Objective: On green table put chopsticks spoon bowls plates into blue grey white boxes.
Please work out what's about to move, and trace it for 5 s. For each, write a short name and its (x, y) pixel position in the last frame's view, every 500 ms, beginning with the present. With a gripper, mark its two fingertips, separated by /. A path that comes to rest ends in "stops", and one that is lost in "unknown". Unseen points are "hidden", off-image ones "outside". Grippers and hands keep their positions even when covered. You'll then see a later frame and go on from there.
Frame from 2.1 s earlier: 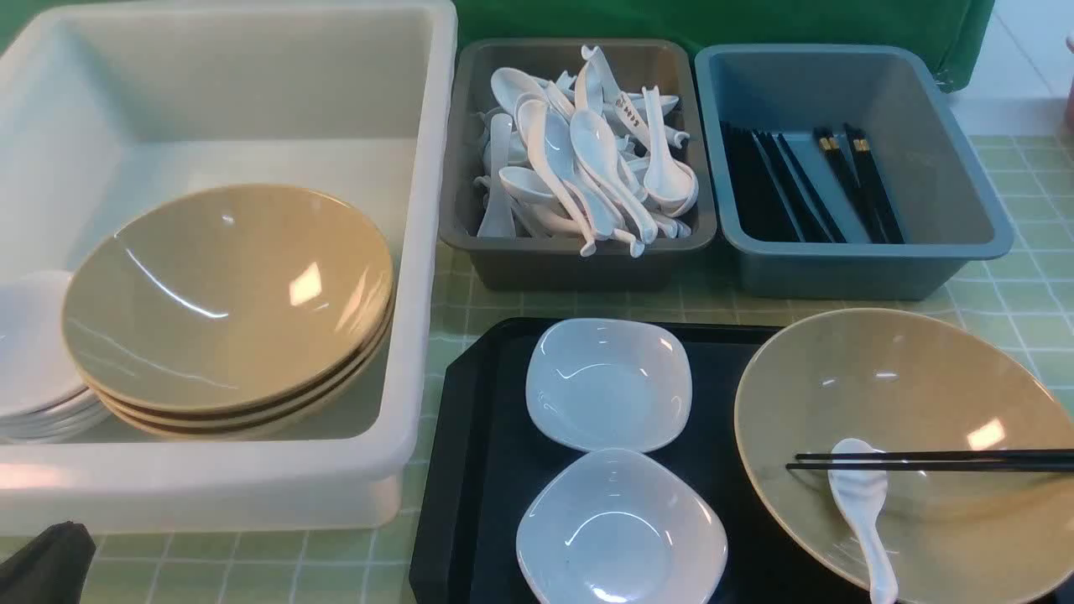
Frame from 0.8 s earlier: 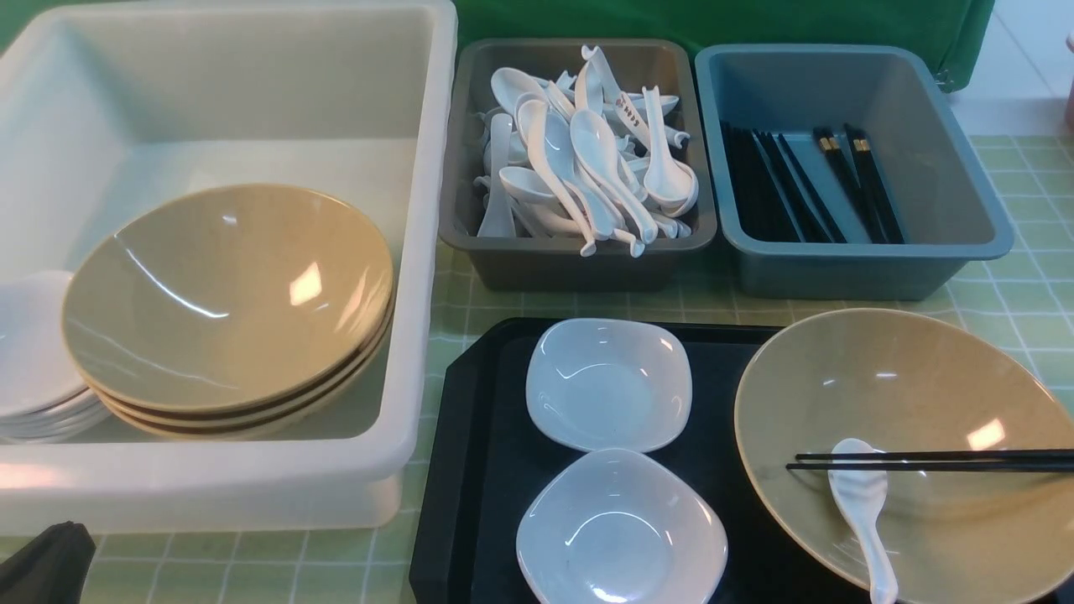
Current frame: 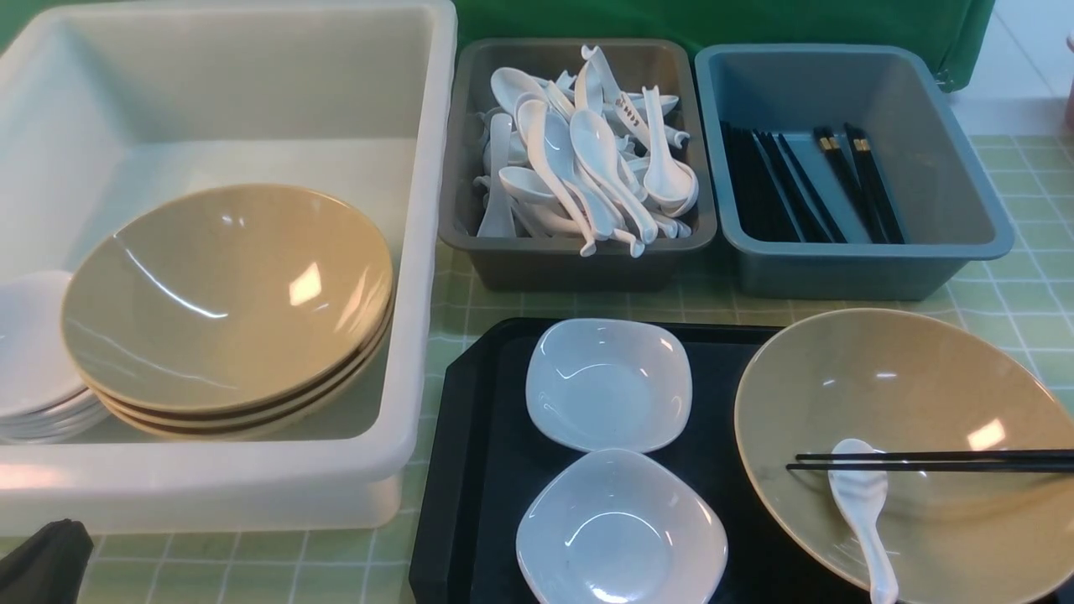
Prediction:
black chopstick: (948, 466) (948, 466) (948, 466) (948, 466) (948, 466) (948, 466) (951, 466) (955, 466) (958, 468) (952, 487) (947, 506)
white soup spoon: (863, 508) (863, 508) (863, 508) (863, 508) (863, 508) (863, 508) (873, 513) (885, 518) (896, 523) stops
robot's left gripper: (85, 539)/(85, 539) (29, 444)/(29, 444) outside outside (130, 373)/(130, 373) (363, 544)/(363, 544) (365, 572)/(365, 573) (365, 589)/(365, 589) (365, 590)/(365, 590) (365, 577)/(365, 577) (365, 597)/(365, 597)
robot's right gripper: outside outside outside outside outside (981, 445)/(989, 403) (967, 455)/(974, 410) (969, 454)/(972, 434) (982, 430)/(983, 423) (969, 417)/(970, 410) (964, 437)/(966, 423)

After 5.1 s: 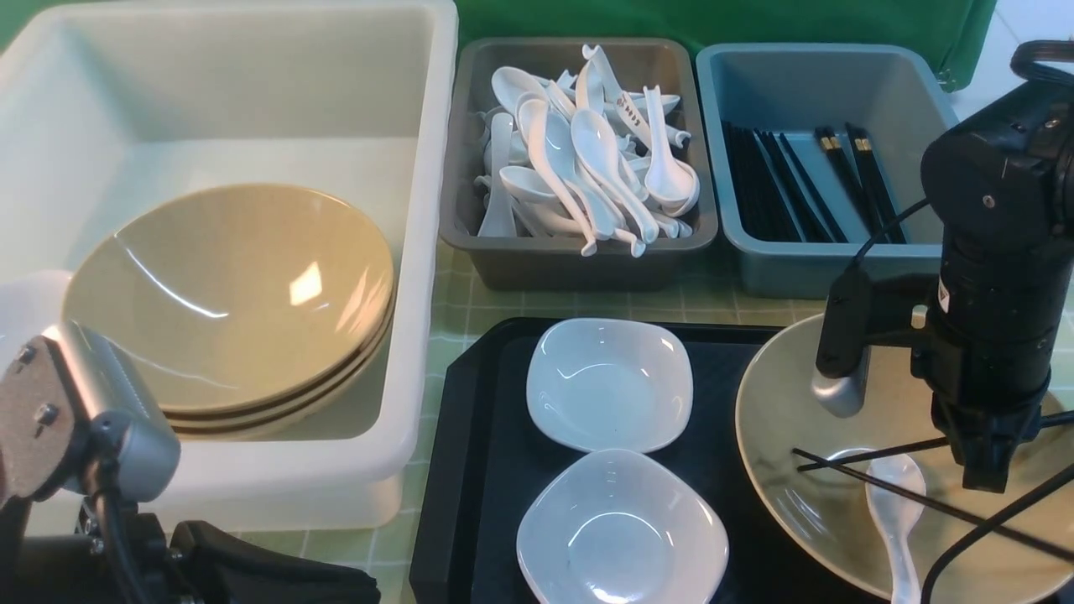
black chopstick: (951, 441) (951, 441) (951, 441) (951, 440) (951, 436) (951, 435) (951, 437) (947, 437) (905, 294) (854, 148) (810, 121)
black chopstick: (946, 508) (948, 511) (955, 490) (963, 445) (955, 435) (947, 439) (945, 436) (942, 429) (905, 290) (860, 147) (816, 121)
robot's left gripper: (365, 602)/(365, 602) outside (365, 602)/(365, 602) (365, 602)/(365, 602) outside outside (365, 602)/(365, 602) (365, 600)/(365, 600) (364, 590)/(364, 590) (490, 457)/(490, 458) (572, 417)/(572, 417)
robot's right gripper: (963, 438)/(965, 423) (905, 447)/(912, 388) (941, 494)/(933, 391) (967, 479)/(957, 400) (936, 420)/(936, 417) (936, 438)/(932, 381) (961, 435)/(962, 385) (964, 434)/(965, 426) (881, 323)/(884, 318) (840, 76)/(845, 76) (814, 113)/(818, 116)

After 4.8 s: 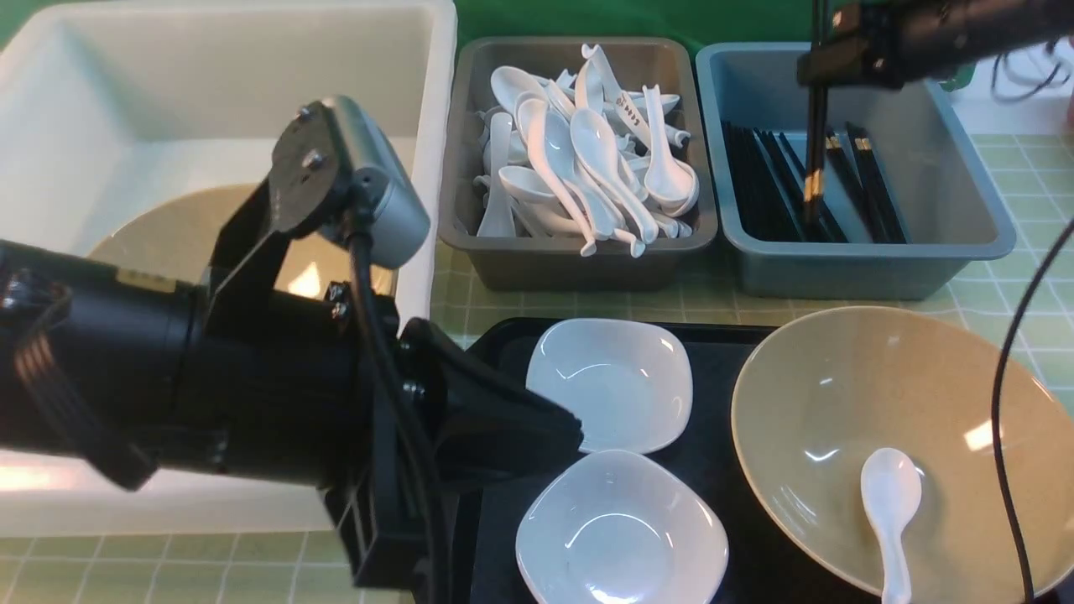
black chopstick: (817, 81) (799, 181) stops
black chopstick: (822, 81) (807, 181) stops
white soup spoon: (891, 517) (891, 517) (891, 517) (890, 518) (889, 521) (887, 525) (882, 497) (868, 421) (790, 287) (619, 85) (584, 140)
robot's left gripper: (568, 453)/(568, 453) (571, 400)/(571, 400) (469, 352)/(469, 352) (326, 462)/(326, 462) (353, 520)/(353, 520) (360, 545)/(360, 545) (360, 546)/(360, 546) (366, 539)/(366, 539) (368, 485)/(368, 485) (348, 346)/(349, 347) (350, 347)/(350, 347)
robot's right gripper: (825, 58)/(830, 60) (806, 137)/(821, 147) (847, 82)/(889, 99) (807, 366)/(855, 359) (875, 512)/(955, 509) (834, 524)/(913, 531) (863, 536)/(881, 536) (852, 428)/(869, 426) (797, 298)/(812, 295) (599, 87)/(613, 85) (582, 91)/(622, 81)

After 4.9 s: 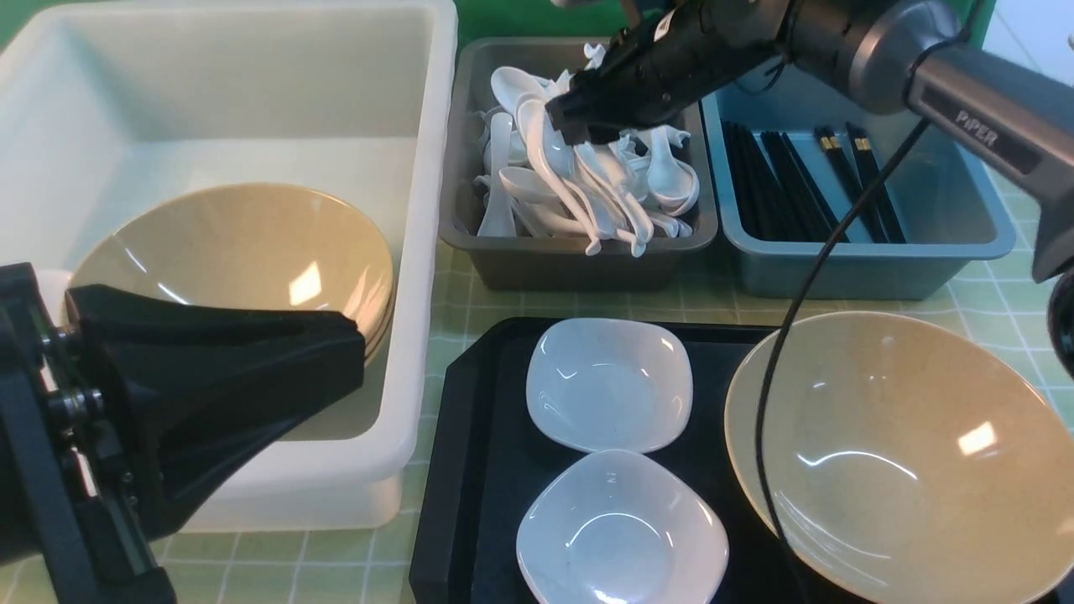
large tan bowl: (905, 461) (905, 461) (905, 461) (906, 462) (915, 463) (935, 462) (929, 468) (886, 449) (738, 279) (425, 246) (180, 227)
robot's left gripper: (349, 347)/(349, 347) (406, 363)/(407, 364) (523, 456)/(524, 456) (669, 411)/(695, 424) (770, 414)/(844, 437) (771, 392)/(839, 413) (791, 443)/(812, 450) (782, 386)/(784, 386) (575, 168)/(577, 168) (150, 235)/(152, 233) (33, 278)/(35, 276)
robot's right gripper: (576, 110)/(607, 104) outside (866, 128)/(914, 88) outside outside outside outside outside (980, 430)/(981, 426) (988, 271)/(990, 269) (879, 256)/(881, 255)

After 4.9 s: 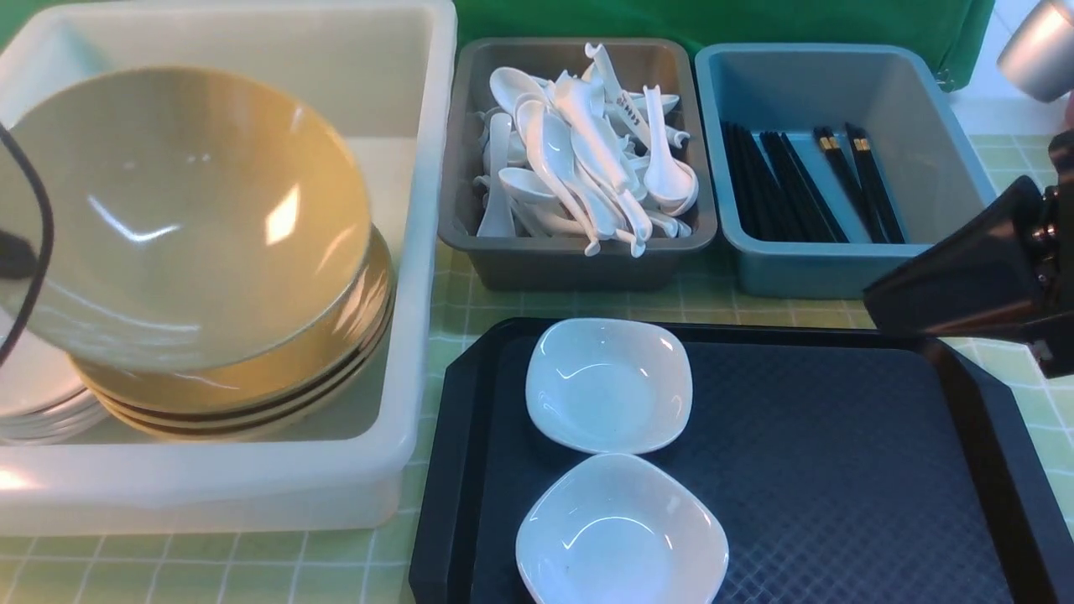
large tan bowl: (175, 220) (201, 255) (221, 284) stops
small white dish: (609, 384) (609, 384) (609, 384) (609, 384) (609, 384) (609, 384) (609, 385) (647, 392) (831, 413) (856, 515) (859, 517)
robot's left gripper: (48, 263)/(50, 262) (60, 316)/(62, 314) (44, 379)/(109, 345) outside/(68, 252) (419, 348)/(473, 393) (493, 386)/(521, 428) (494, 390)/(520, 427) (493, 391)/(519, 428) (492, 393)/(518, 430) (496, 376)/(523, 413) (531, 355)/(563, 379)
robot's right gripper: (883, 257)/(885, 255) (891, 261)/(893, 260) (892, 281)/(894, 279) (942, 361)/(945, 356) (895, 400)/(902, 397) (738, 362)/(763, 377) (696, 389)/(720, 409) (702, 388)/(706, 390) (922, 401)/(927, 403) (958, 521)/(968, 525) (951, 491)/(1015, 506)

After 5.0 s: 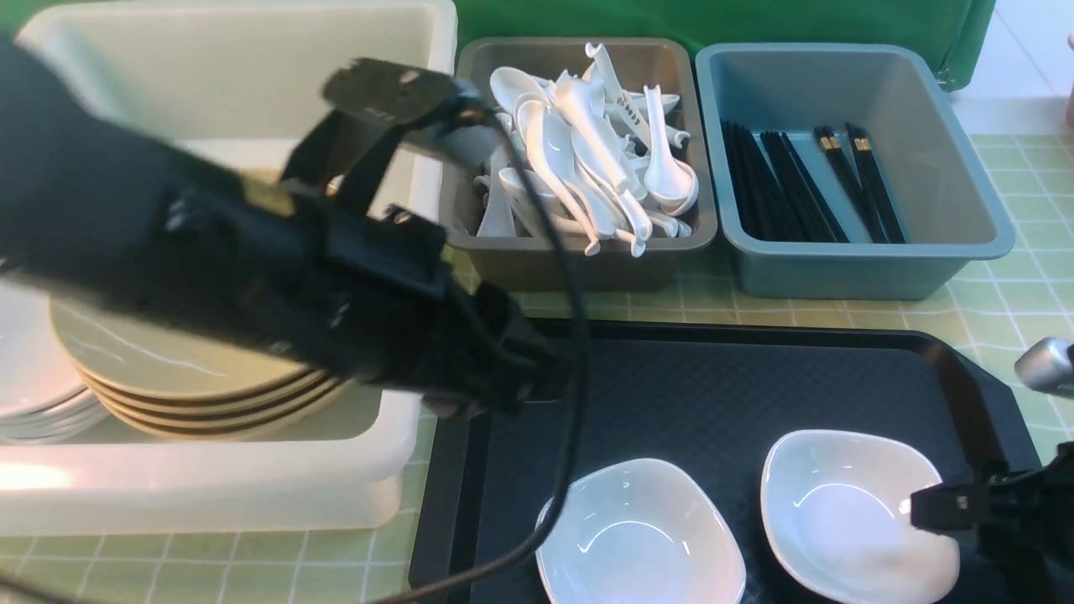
small white dish: (859, 517) (859, 517) (859, 517) (867, 518) (819, 347) (427, 208) (42, 219) (3, 297) (8, 336) stops
robot's left gripper: (531, 355)/(563, 379) (643, 368)/(674, 390) (775, 422)/(814, 442) (824, 495)/(850, 507) (826, 340)/(828, 341) (333, 180)/(335, 180) outside outside outside outside (378, 320)/(445, 344)
robot's right gripper: (951, 491)/(1015, 506) (981, 489)/(1051, 457) outside outside outside (893, 325)/(896, 317) (316, 325)/(320, 315) (255, 348)/(258, 338) (259, 355)/(262, 345) (484, 236)/(487, 229) (785, 402)/(788, 391)

